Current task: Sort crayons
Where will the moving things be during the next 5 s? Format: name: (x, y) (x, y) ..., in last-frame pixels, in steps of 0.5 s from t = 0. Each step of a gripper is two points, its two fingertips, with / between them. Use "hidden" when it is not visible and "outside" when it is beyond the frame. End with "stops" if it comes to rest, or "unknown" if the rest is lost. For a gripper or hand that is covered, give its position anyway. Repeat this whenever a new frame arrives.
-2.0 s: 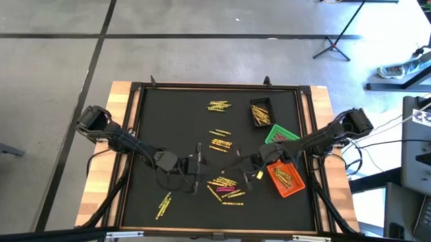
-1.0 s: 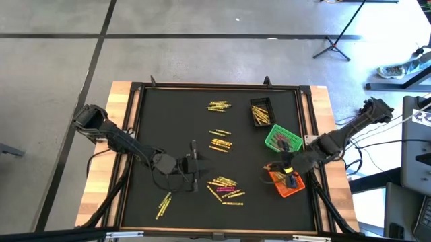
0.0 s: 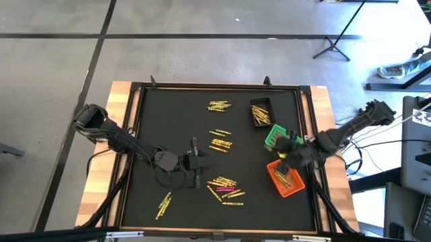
yellow crayon: (274, 151) (263, 122) (261, 119) (260, 116) hidden (261, 115) stops
left gripper: (213, 155)/(214, 168) (213, 155)/(214, 168) (213, 155)/(214, 168) (213, 155)/(214, 168) (210, 159)/(209, 170) (192, 177)/(193, 184) (164, 195)/(171, 200) (161, 197)/(168, 200) (161, 198)/(167, 201) (163, 199)/(166, 200) (173, 194)/(175, 195)
right gripper: (273, 149)/(271, 151) (263, 121)/(261, 124) (262, 117)/(260, 120) (261, 114)/(258, 117) (258, 115)/(254, 122) (245, 127)/(243, 135) (232, 145)/(232, 153) (231, 145)/(232, 153) (231, 145)/(232, 153) (231, 145)/(232, 153) (230, 148)/(231, 157)

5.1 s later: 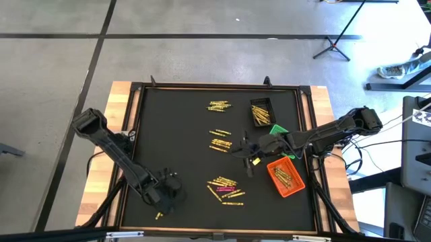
yellow-green crayon: hidden (205, 182) (218, 178) (221, 179) (229, 169) (246, 159) (265, 160) (277, 172) (279, 175) hidden hidden
left gripper: (175, 192)/(177, 194) (200, 182)/(201, 185) (218, 176)/(218, 179) (223, 178)/(223, 180) (219, 173)/(219, 182) (214, 155)/(214, 165) (211, 140)/(211, 151) (211, 139)/(211, 149) (204, 147)/(205, 156) (186, 167)/(190, 174) (168, 186)/(175, 192)
right gripper: (230, 149)/(231, 158) (229, 168)/(232, 178) (223, 175)/(226, 184) (220, 178)/(222, 182) (225, 168)/(226, 171) (243, 158)/(243, 160) (263, 158)/(262, 161) (276, 170)/(275, 173) (277, 172)/(274, 176) (270, 170)/(267, 175) (263, 168)/(259, 175)

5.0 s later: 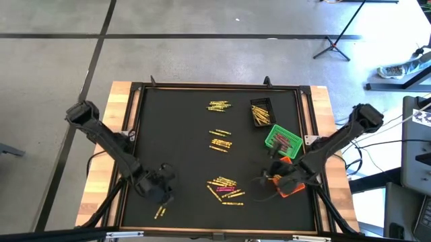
yellow-green crayon: (160, 208) (160, 208) (160, 208) (160, 208) (167, 201) (175, 192) (202, 179) (217, 174) (223, 173) (229, 173) (250, 172)
left gripper: (168, 186)/(175, 192) (159, 201)/(167, 205) (157, 206)/(164, 209) (159, 207)/(163, 209) (166, 200)/(169, 202) (176, 190)/(177, 193) (204, 177)/(204, 180) (219, 173)/(219, 175) (225, 172)/(225, 174) stops
right gripper: (263, 168)/(259, 175) (253, 159)/(247, 167) (250, 157)/(245, 165) (250, 157)/(245, 165) (248, 158)/(244, 168) (246, 159)/(243, 170) (241, 164)/(240, 177) (234, 164)/(235, 178) (229, 167)/(230, 177) (230, 172)/(231, 174) (250, 170)/(250, 173)

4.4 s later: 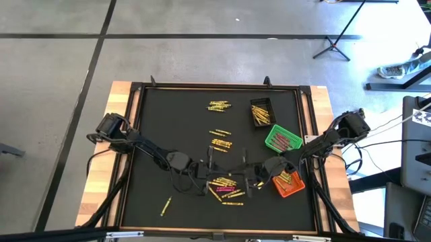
yellow-green crayon: (224, 173) (246, 172) (267, 171) (278, 172) (279, 174) hidden hidden hidden hidden hidden hidden
left gripper: (226, 171)/(225, 175) (225, 169)/(225, 176) (225, 167)/(224, 177) (224, 164)/(224, 174) (220, 164)/(219, 174) (200, 177)/(200, 185) (173, 193)/(180, 198) (165, 202)/(172, 206) (163, 204)/(169, 208) (164, 205)/(168, 207) (180, 186)/(182, 188)
right gripper: (226, 172)/(227, 175) (246, 171)/(246, 173) (266, 169)/(266, 172) (276, 170)/(275, 173) (277, 170)/(274, 176) (269, 168)/(266, 176) (265, 169)/(260, 176) (261, 168)/(257, 175) (261, 168)/(256, 175) (261, 168)/(256, 175) (253, 158)/(249, 169)

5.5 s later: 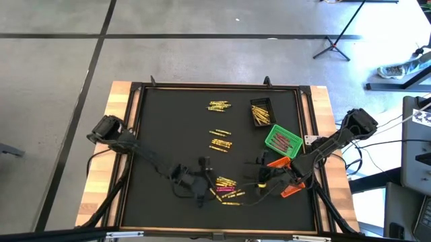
yellow-green crayon: hidden hidden (231, 173) (236, 166) (258, 153) (276, 156) (281, 166) (281, 173) stops
left gripper: (211, 175)/(212, 177) (223, 175)/(223, 177) (230, 171)/(229, 176) (228, 163)/(227, 172) (229, 147)/(228, 157) (228, 138)/(228, 148) (227, 138)/(227, 147) (227, 138)/(227, 148) (224, 133)/(224, 142) (218, 119)/(217, 127) (213, 106)/(211, 112)
right gripper: (244, 163)/(242, 177) (237, 168)/(236, 180) (233, 169)/(233, 177) (234, 164)/(234, 167) (254, 152)/(254, 155) (273, 154)/(272, 157) (279, 165)/(278, 167) (281, 170)/(279, 175) (280, 164)/(277, 172) (276, 151)/(273, 158) (273, 138)/(269, 145)

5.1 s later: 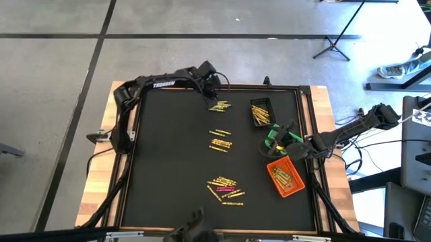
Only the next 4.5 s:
yellow crayon: (219, 101) (219, 101) (219, 102) (217, 101) (218, 101) (220, 97) (225, 114) (231, 137) (234, 152) (235, 155)
yellow-green crayon: (222, 106) (222, 106) (222, 106) (223, 107) (223, 110) (224, 114) stops
yellow-green crayon: (220, 107) (220, 107) (220, 107) (220, 108) (220, 112) (220, 116) stops
yellow-green crayon: (215, 108) (215, 108) (215, 108) (215, 110) (214, 114) (214, 118) stops
yellow-green crayon: (216, 110) (216, 110) (216, 110) (216, 112) (216, 117) (216, 120) stops
left gripper: (211, 103)/(209, 109) (211, 101)/(207, 107) (208, 100)/(205, 107) (209, 100)/(206, 109) (210, 100)/(207, 108) (214, 96)/(213, 100) (220, 112)/(220, 115) (226, 135)/(225, 138) (230, 150)/(229, 152) (231, 153)/(230, 155)
right gripper: (273, 136)/(269, 143) (269, 134)/(264, 141) (268, 133)/(263, 141) (268, 133)/(263, 141) (268, 133)/(263, 141) (268, 133)/(263, 141) (267, 133)/(262, 142) (257, 138)/(254, 150) (247, 144)/(246, 158) (241, 149)/(241, 163)

